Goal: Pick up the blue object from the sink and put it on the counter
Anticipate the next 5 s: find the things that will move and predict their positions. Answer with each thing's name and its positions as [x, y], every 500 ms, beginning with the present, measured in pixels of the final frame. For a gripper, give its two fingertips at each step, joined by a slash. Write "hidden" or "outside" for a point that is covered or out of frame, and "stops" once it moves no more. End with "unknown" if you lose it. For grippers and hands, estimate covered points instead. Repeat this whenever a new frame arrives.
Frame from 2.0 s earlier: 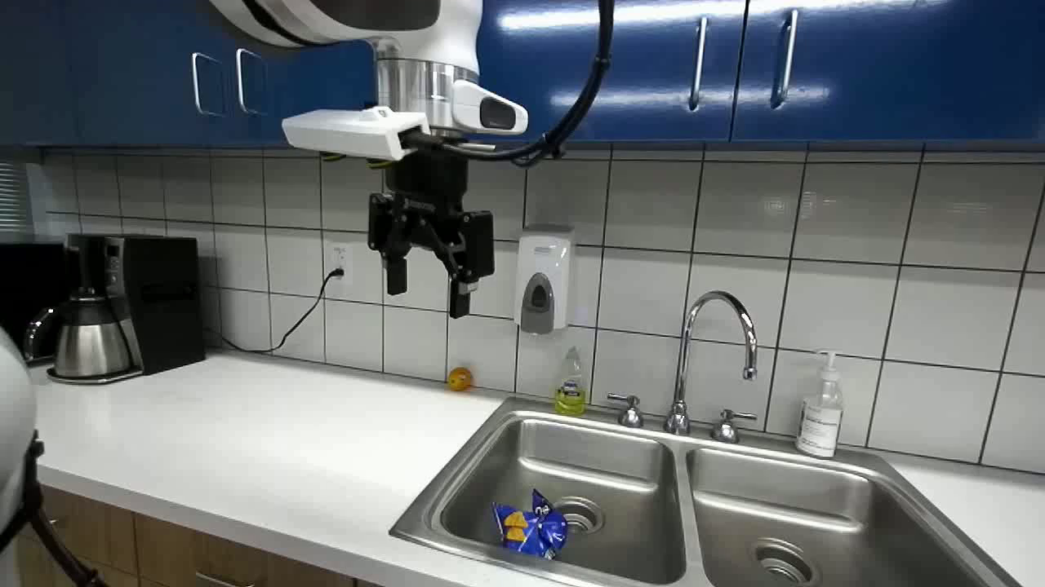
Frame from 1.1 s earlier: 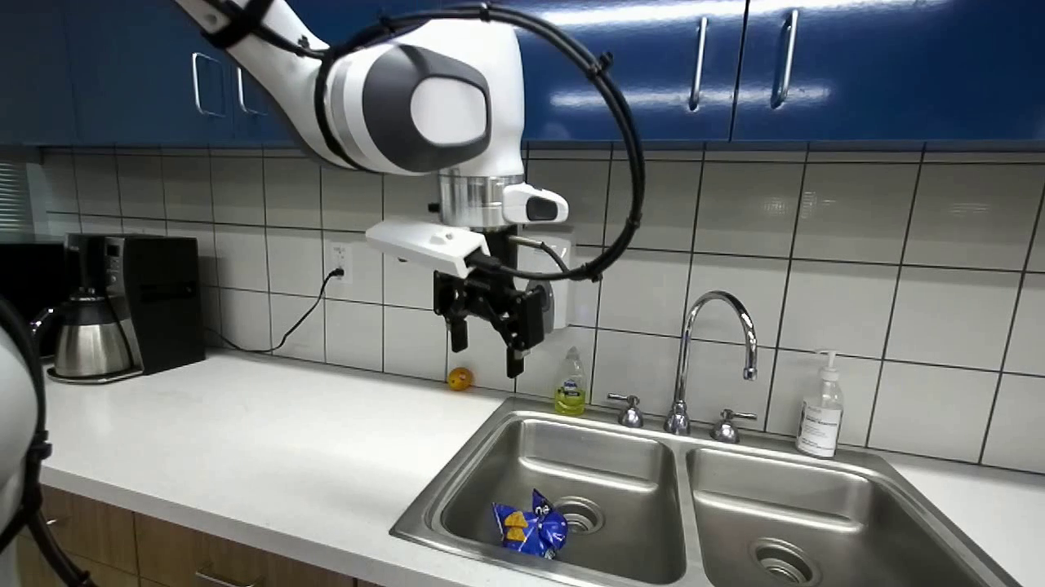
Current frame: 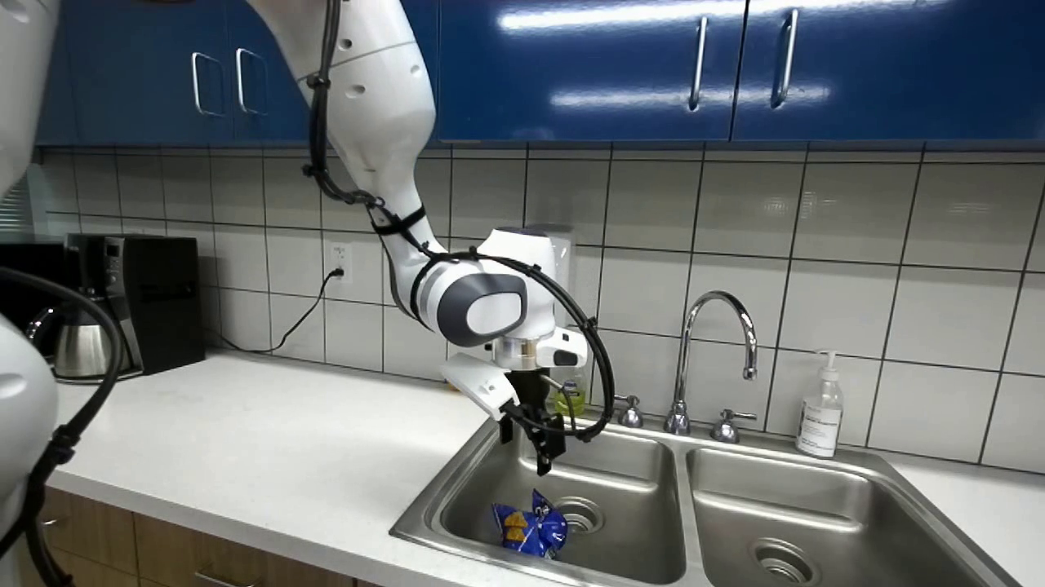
blue snack bag: [531, 528] [531, 528] [531, 528] [531, 528] [531, 528] [532, 530] [532, 529] [535, 518] [537, 507] [532, 480] [518, 437]
gripper: [545, 471]/[507, 444] [552, 494]/[517, 467] [560, 513]/[527, 485] [560, 524]/[528, 495] [558, 527]/[527, 499] [552, 524]/[534, 507] [541, 521]/[541, 520] [542, 522]/[542, 522] [546, 511]/[545, 510] [550, 463]/[550, 463] [542, 415]/[541, 415]

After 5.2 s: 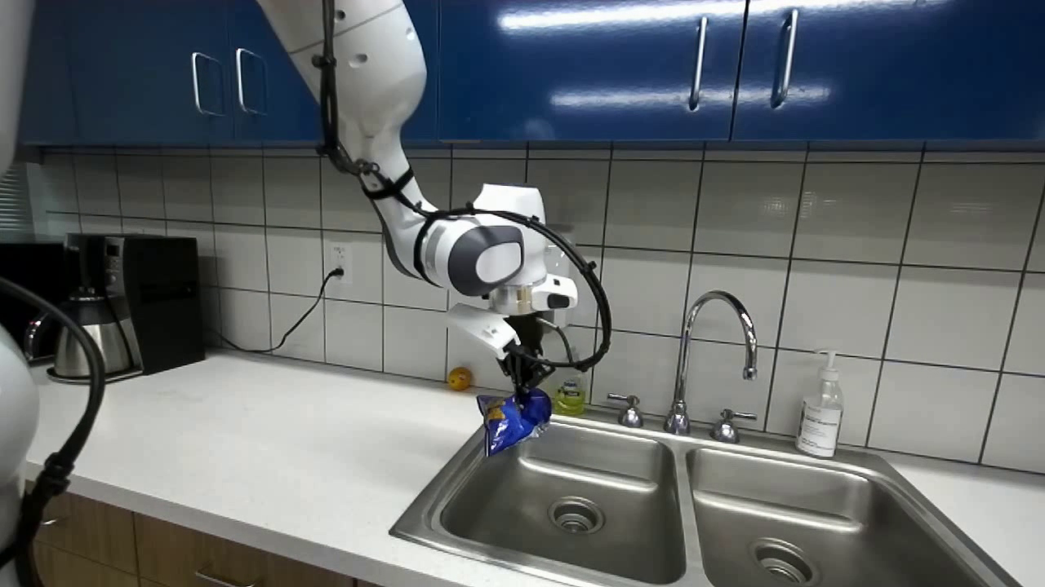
blue snack bag: [513, 419] [452, 419] [395, 447] [374, 453] [352, 459] [338, 465] [340, 470] stops
gripper: [526, 402]/[525, 402] [467, 400]/[466, 400] [409, 423]/[409, 423] [369, 426]/[368, 426] [352, 433]/[352, 433] [350, 440]/[349, 440] [352, 447]/[351, 447] [354, 454]/[353, 454] [369, 451]/[343, 451] [383, 427]/[333, 426] [380, 416]/[331, 412]

